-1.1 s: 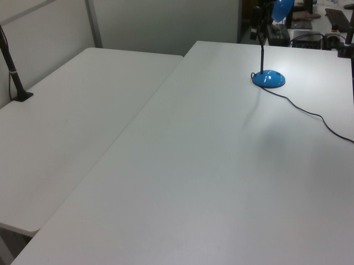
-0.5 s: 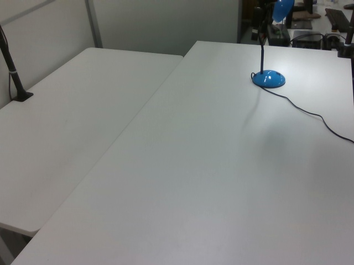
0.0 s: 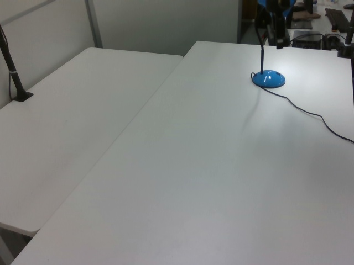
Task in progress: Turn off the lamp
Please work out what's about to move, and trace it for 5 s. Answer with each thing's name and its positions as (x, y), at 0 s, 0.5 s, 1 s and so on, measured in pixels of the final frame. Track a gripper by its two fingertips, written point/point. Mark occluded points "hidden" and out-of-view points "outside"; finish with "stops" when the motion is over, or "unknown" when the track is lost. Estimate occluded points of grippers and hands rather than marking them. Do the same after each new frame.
gripper: (278, 39)/(280, 49) (285, 69)/(285, 73) (284, 79)/(284, 80) (289, 76)/(289, 76) (283, 74)/(283, 74) (280, 70)/(280, 71) (282, 74)/(282, 74) (283, 74)/(283, 74) (302, 70)/(302, 71) (310, 29)/(310, 29) (285, 24)/(284, 25)

